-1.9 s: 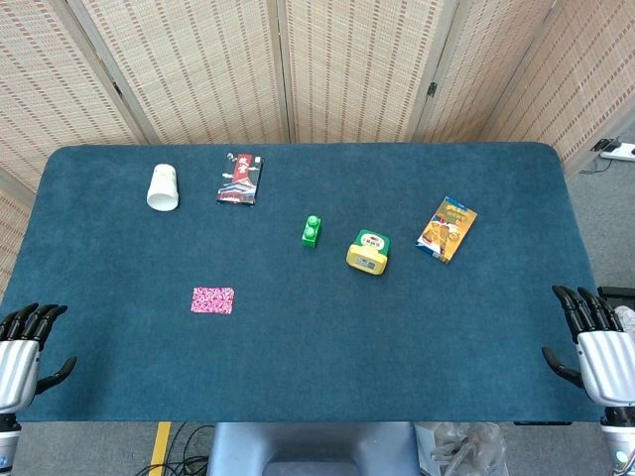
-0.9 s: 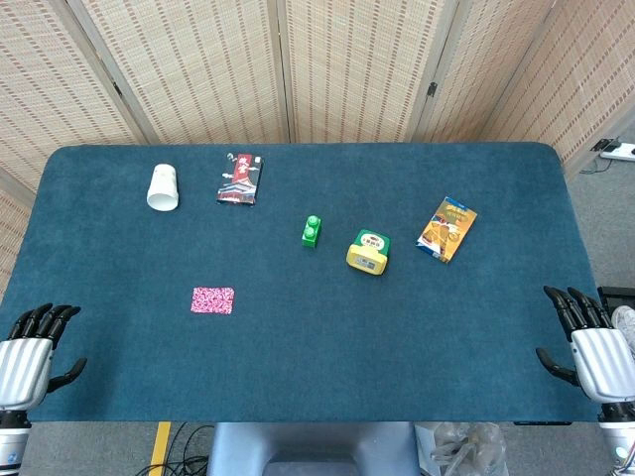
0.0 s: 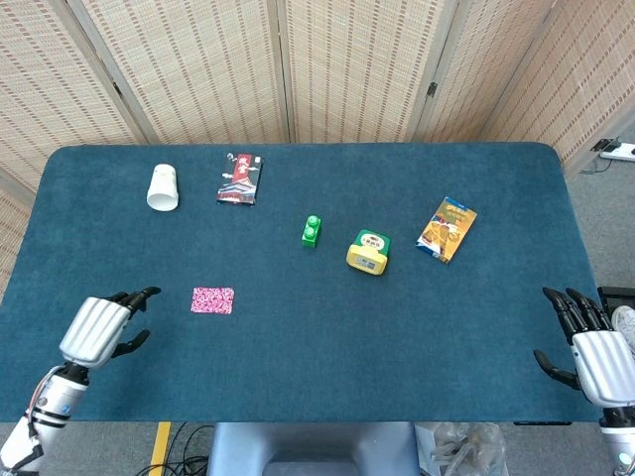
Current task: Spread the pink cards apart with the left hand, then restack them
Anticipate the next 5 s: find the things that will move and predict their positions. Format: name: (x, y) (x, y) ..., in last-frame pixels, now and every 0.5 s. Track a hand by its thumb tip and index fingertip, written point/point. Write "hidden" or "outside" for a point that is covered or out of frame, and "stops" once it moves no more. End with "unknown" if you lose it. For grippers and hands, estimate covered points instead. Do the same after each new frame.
pink patterned card: (212, 300) (212, 300) (212, 301) (213, 303) (216, 321) (218, 336) stops
pink patterned card: hidden hidden hidden (212, 301) (212, 306) (211, 308) (211, 308) (211, 308) (211, 313) (211, 316) (203, 317)
left robot hand: (148, 332)/(160, 290) (189, 317)/(206, 291) (188, 314)/(204, 288) (190, 315)/(205, 291) (193, 330)/(209, 308) (197, 337)/(213, 316) (202, 331)/(217, 308) (202, 320)/(216, 296) (203, 318)/(215, 294) (205, 326)/(219, 303) (196, 332)/(210, 309)
right robot hand: (535, 351)/(544, 289) (540, 351)/(551, 289) (542, 349)/(552, 288) (543, 348)/(554, 288) (545, 348)/(556, 287) (547, 347)/(558, 287) (548, 347)/(560, 287) (551, 348)/(564, 287) stops

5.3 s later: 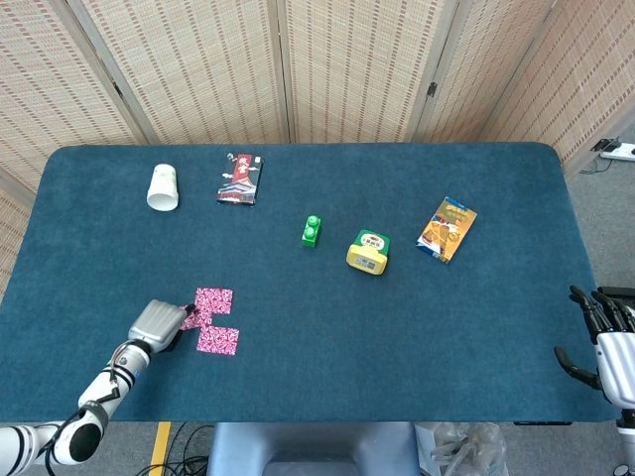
pink patterned card: (192, 316) (192, 316) (192, 316) (182, 316) (175, 317) stops
left robot hand: (182, 332)/(195, 308) (182, 332)/(195, 308) (199, 338)/(215, 315) (189, 339)/(204, 318) (178, 340)/(191, 319) (183, 333)/(195, 304) (198, 321)/(208, 284) (204, 317)/(213, 282) (208, 315)/(215, 282) stops
right robot hand: (557, 348)/(571, 287) (558, 347)/(573, 287) (562, 349)/(578, 288) (560, 347)/(577, 288) (560, 348)/(576, 288) (560, 349)/(576, 288) (561, 348)/(577, 288) (564, 350)/(582, 289) (567, 351)/(586, 290) stops

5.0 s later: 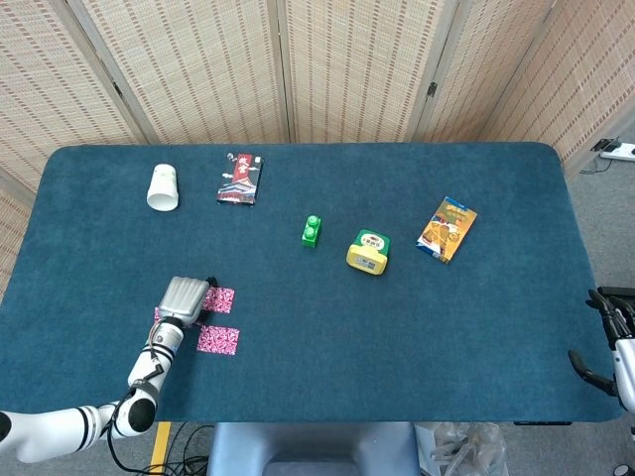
pink patterned card: (213, 299) (213, 300) (213, 301) (208, 312) (206, 330) (220, 341) stops
left robot hand: (209, 312)/(215, 281) (209, 313)/(215, 280) (207, 314)/(213, 280) (201, 326)/(208, 293) (197, 346)/(205, 312) (210, 355)/(217, 321) (213, 354)/(221, 320) (211, 354)/(219, 319) (200, 344)/(207, 306) (179, 330)/(184, 292) (174, 332)/(179, 297)

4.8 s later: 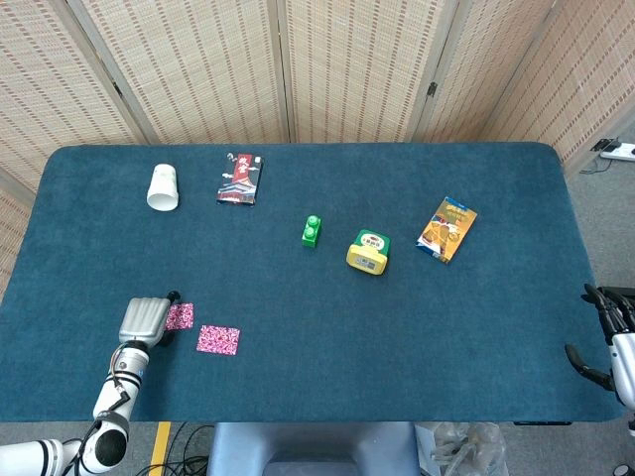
pink patterned card: (174, 317) (174, 317) (174, 317) (174, 317) (178, 318) (199, 327) (218, 340) stops
left robot hand: (174, 332)/(179, 296) (174, 332)/(179, 298) (174, 332)/(178, 299) (173, 332)/(178, 299) (176, 332)/(181, 299) (192, 341)/(199, 309) (211, 352)/(220, 321) (216, 353)/(225, 321) stops

